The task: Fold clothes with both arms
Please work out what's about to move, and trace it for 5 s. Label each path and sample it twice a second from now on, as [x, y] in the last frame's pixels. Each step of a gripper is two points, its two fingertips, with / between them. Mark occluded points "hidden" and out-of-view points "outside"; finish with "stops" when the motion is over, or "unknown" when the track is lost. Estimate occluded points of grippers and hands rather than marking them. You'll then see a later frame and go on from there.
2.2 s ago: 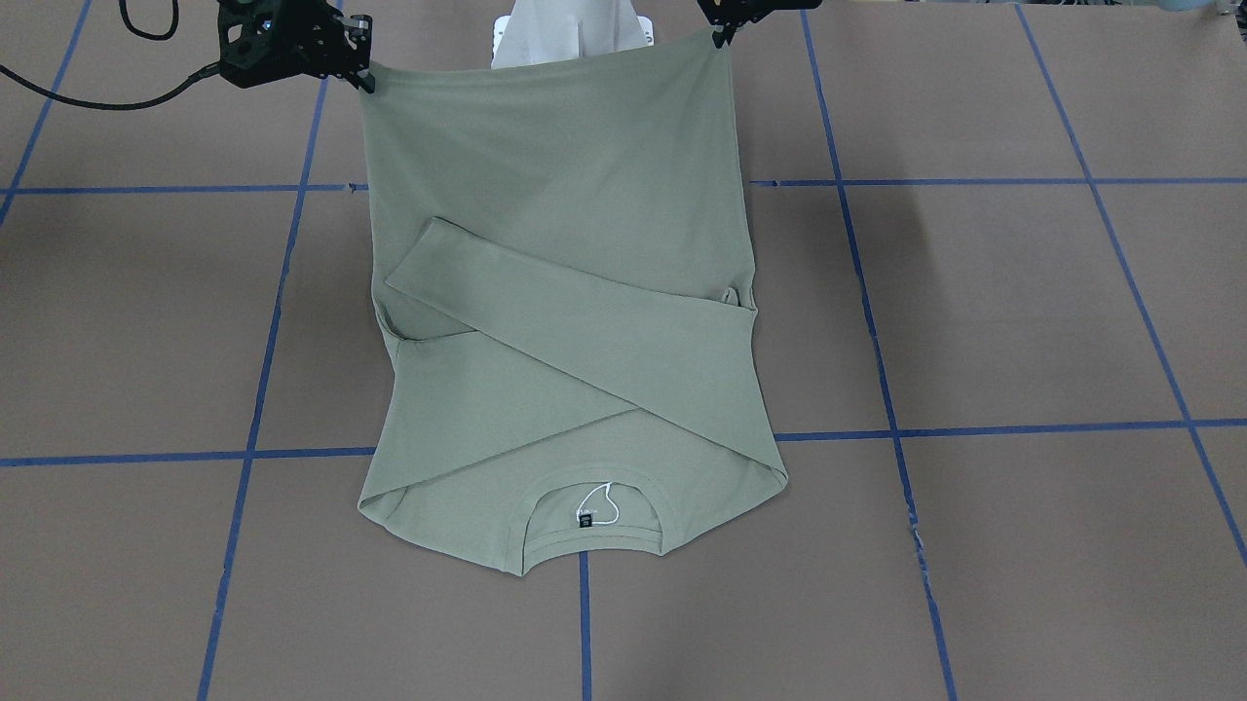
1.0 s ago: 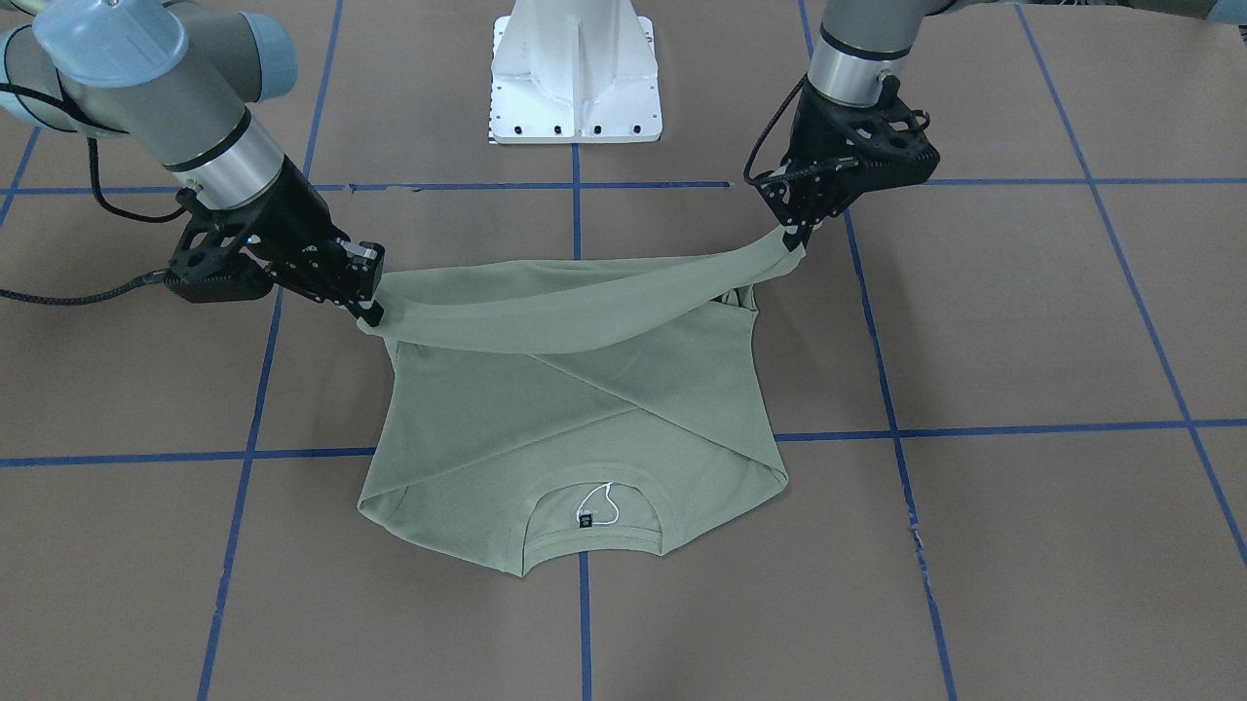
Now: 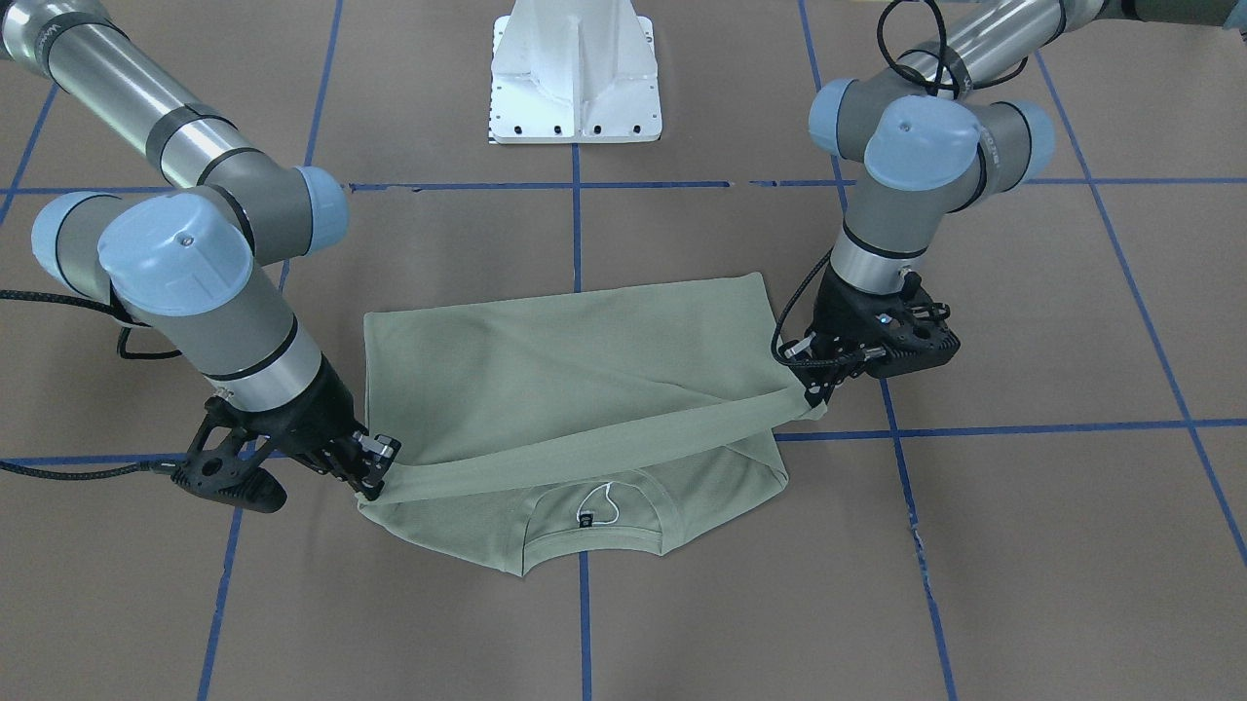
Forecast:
robot's left gripper: [815, 402]/[812, 402] [824, 441]/[822, 441] [806, 458]/[803, 459] [807, 466]/[805, 467] [808, 467]/[804, 468] [828, 462]/[786, 474] [839, 457]/[773, 474] stops
robot's right gripper: [376, 490]/[374, 489] [362, 512]/[360, 511] [357, 513]/[355, 513] [354, 516]/[352, 516] [357, 519]/[353, 517] [378, 521]/[346, 513] [417, 463]/[349, 457] [409, 382]/[347, 381] [406, 363]/[346, 362] [425, 336]/[364, 337] [427, 323]/[365, 321]

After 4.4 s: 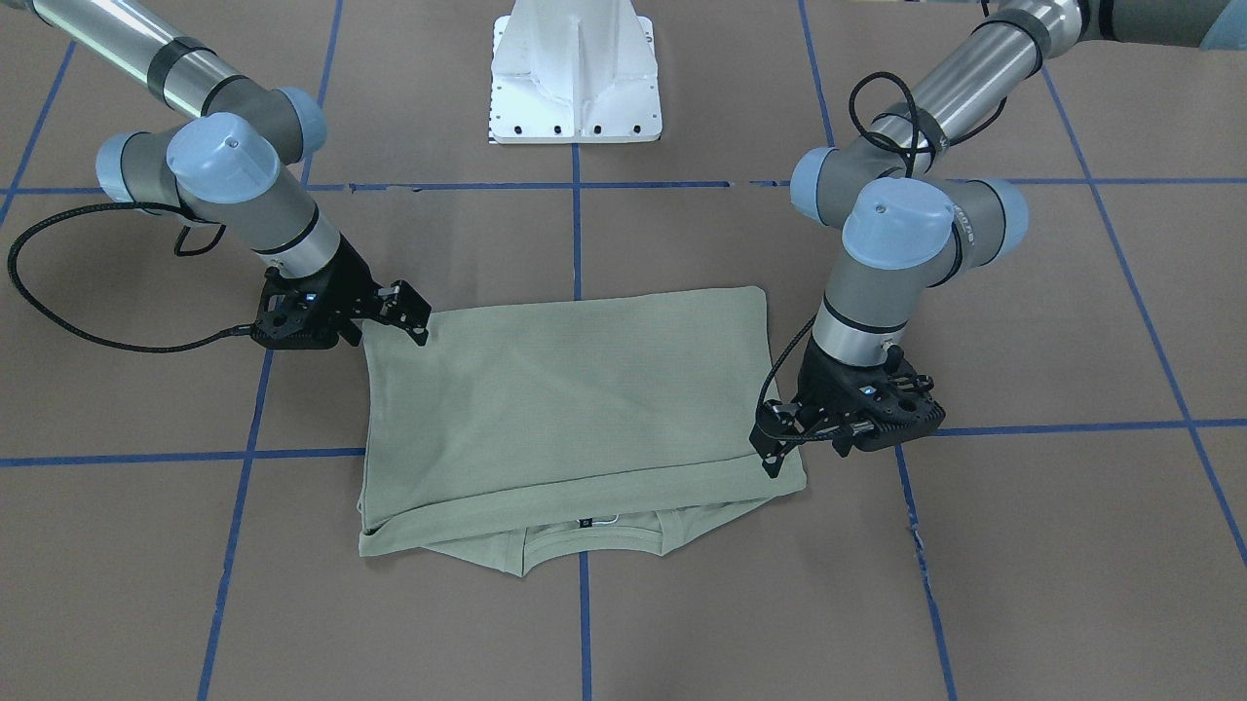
sage green shirt: [575, 425] [575, 425] [575, 425] [575, 425] [575, 425] [557, 406] [497, 346] [438, 286] [425, 271] stops
robot's left gripper: [835, 454]/[770, 472] [835, 454]/[770, 472] [833, 454]/[768, 472] [832, 454]/[768, 472] [830, 454]/[765, 471] [826, 453]/[761, 469] [825, 449]/[760, 466] [816, 443]/[753, 461] [799, 433]/[736, 451] [730, 366]/[668, 374] [663, 275]/[608, 285]
robot's right gripper: [423, 342]/[362, 342] [427, 323]/[365, 322] [422, 327]/[361, 324] [421, 328]/[363, 325] [398, 330]/[391, 330] [382, 314]/[379, 314] [351, 230]/[348, 230] [333, 127]/[330, 127] [354, 76]/[328, 81] [367, 113]/[310, 123] [346, 163]/[286, 172]

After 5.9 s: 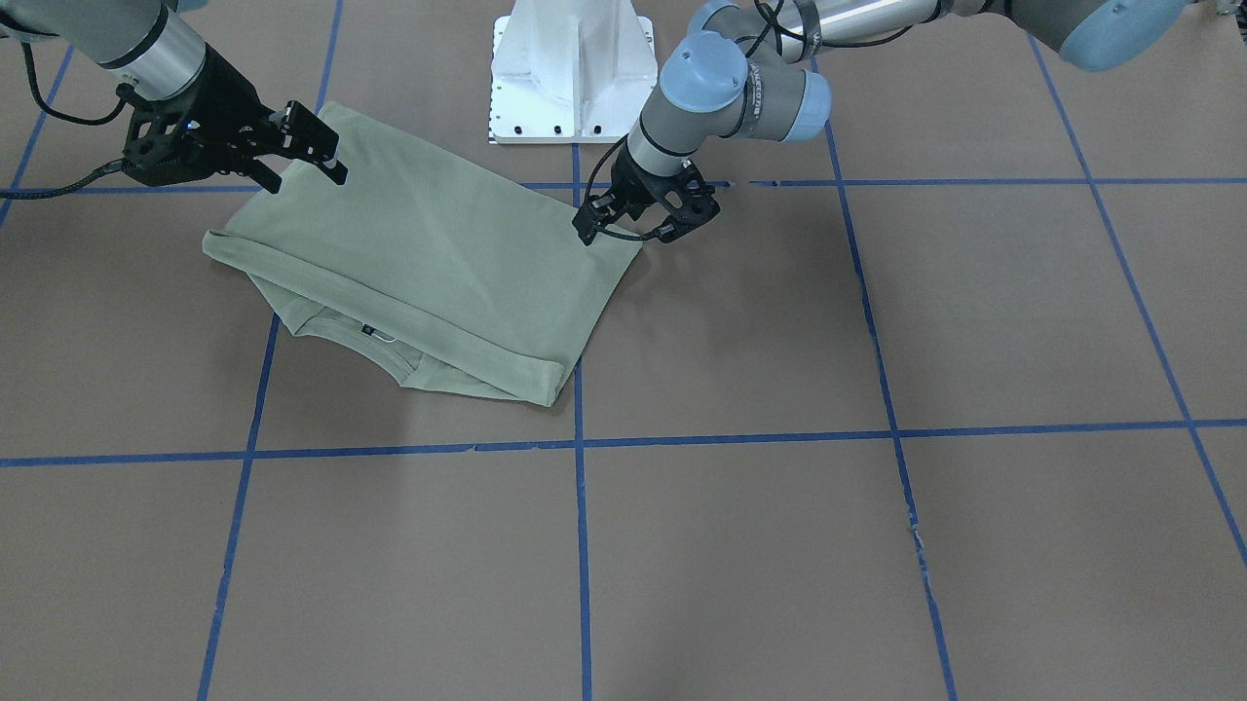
sage green shirt: [423, 267] [423, 267] [423, 267] [432, 273] [471, 299] [510, 325] [540, 363] [561, 413] [572, 441] [575, 449] [577, 458]
robot's left gripper: [629, 218]/[583, 240] [628, 219]/[587, 241] [627, 227]/[592, 246] [609, 237]/[605, 239] [622, 261]/[618, 262] [677, 339]/[674, 340] [700, 432]/[696, 433] [708, 538]/[703, 540] [675, 593]/[669, 595] [700, 599]/[657, 608] [734, 579]/[661, 590]
robot's right gripper: [344, 181]/[283, 189] [343, 181]/[283, 190] [342, 183]/[282, 191] [340, 184]/[280, 192] [337, 187]/[276, 195] [332, 192]/[271, 200] [328, 207]/[267, 213] [328, 209]/[267, 215] [329, 209]/[268, 215] [334, 217]/[273, 223] [349, 238]/[287, 243]

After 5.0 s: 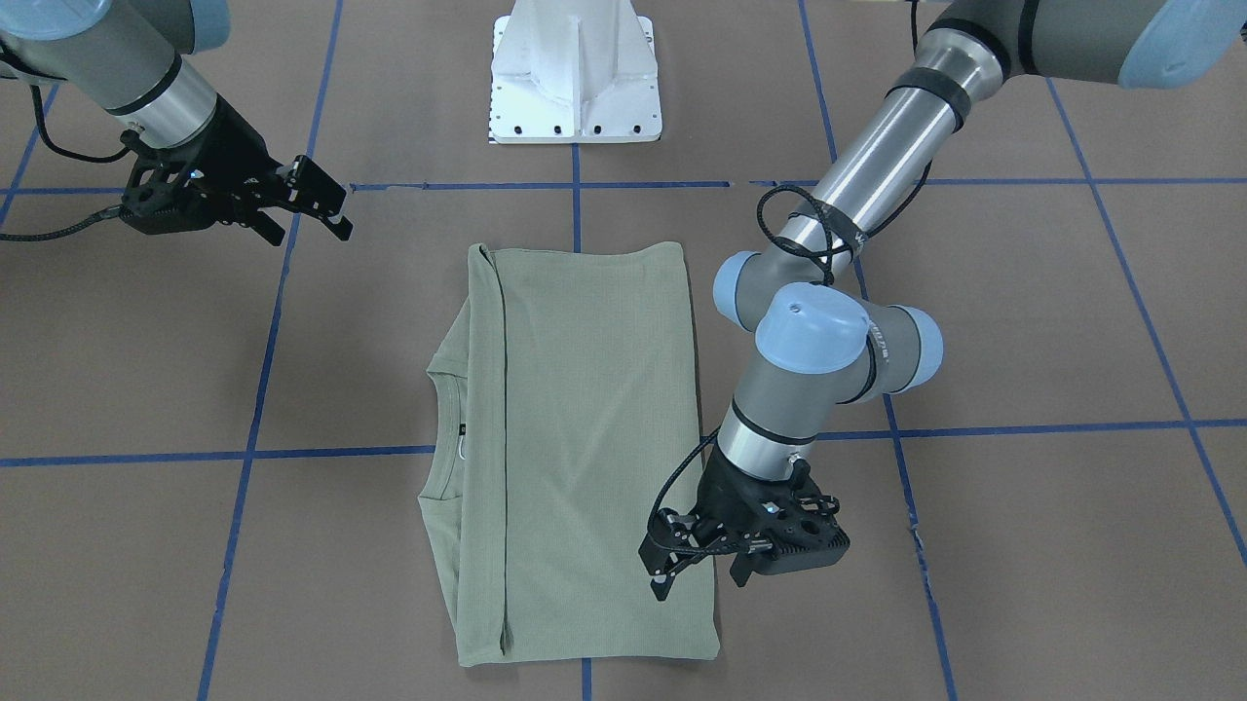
robot's left gripper: [731, 583]/[658, 594] [783, 487]/[715, 490] [818, 386]/[748, 383] [811, 364]/[741, 361] [809, 364]/[739, 360] [804, 365]/[734, 360] [801, 364]/[731, 359] [796, 358]/[726, 352] stops
robot's right gripper: [348, 236]/[286, 242] [389, 270]/[323, 277] [464, 290]/[393, 297] [507, 282]/[441, 292] [505, 280]/[441, 290] [496, 280]/[432, 290] [472, 281]/[408, 289] [438, 278]/[372, 287] [471, 298]/[404, 310] [483, 341]/[413, 355] [491, 372]/[423, 387]

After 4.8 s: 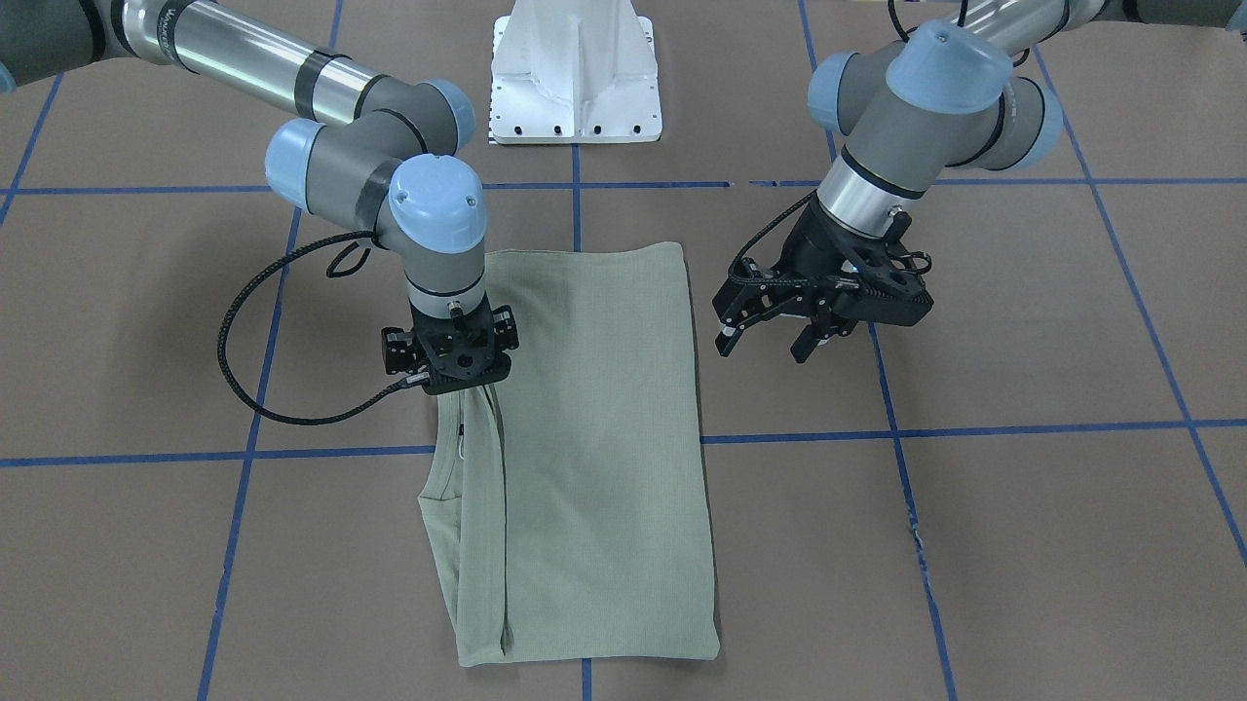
robot's left gripper: [792, 359]/[722, 352] [792, 360]/[722, 352] [791, 360]/[721, 352] [789, 359]/[719, 351] [788, 359]/[718, 350] [784, 359]/[714, 350] [773, 356]/[702, 345] [771, 355]/[699, 343] stops
robot's right gripper: [489, 365]/[419, 380] [490, 376]/[423, 392] [475, 378]/[407, 393] [423, 390]/[352, 404] [407, 390]/[332, 407] [460, 439]/[385, 458] [481, 468]/[407, 487] [473, 473]/[400, 492] [463, 475]/[391, 494] [451, 485]/[376, 506] [444, 490]/[369, 511]

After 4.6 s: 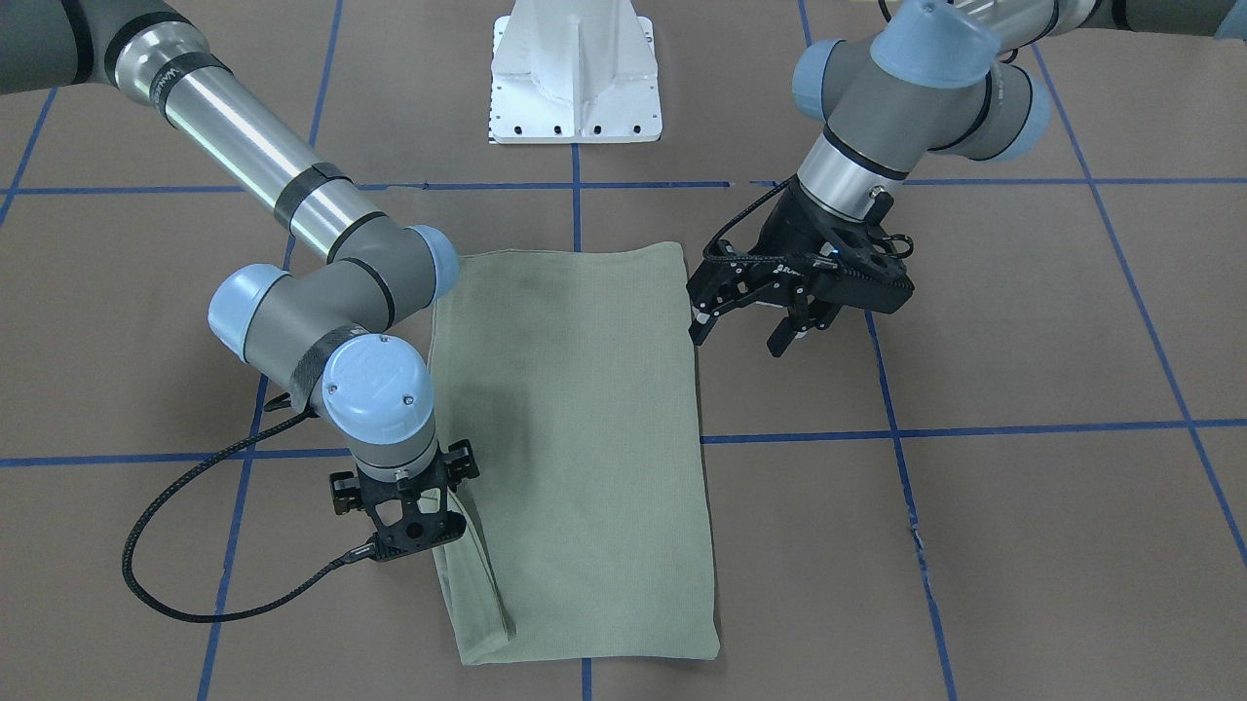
robot's left gripper: [768, 353]/[696, 341] [765, 352]/[692, 340] [764, 352]/[691, 340] [770, 356]/[696, 343] [773, 358]/[699, 346] [774, 359]/[701, 347] [776, 360]/[703, 348] [778, 361]/[704, 349] [777, 361]/[704, 349] [754, 334]/[687, 328] [720, 297]/[663, 304]
robot's right gripper: [449, 486]/[375, 507] [444, 491]/[369, 511] [417, 511]/[340, 530] [424, 531]/[344, 552] [474, 564]/[393, 588] [493, 565]/[417, 590] [472, 573]/[395, 597] [412, 604]/[328, 624] [400, 610]/[314, 631] [405, 537]/[318, 559] [412, 440]/[332, 461]

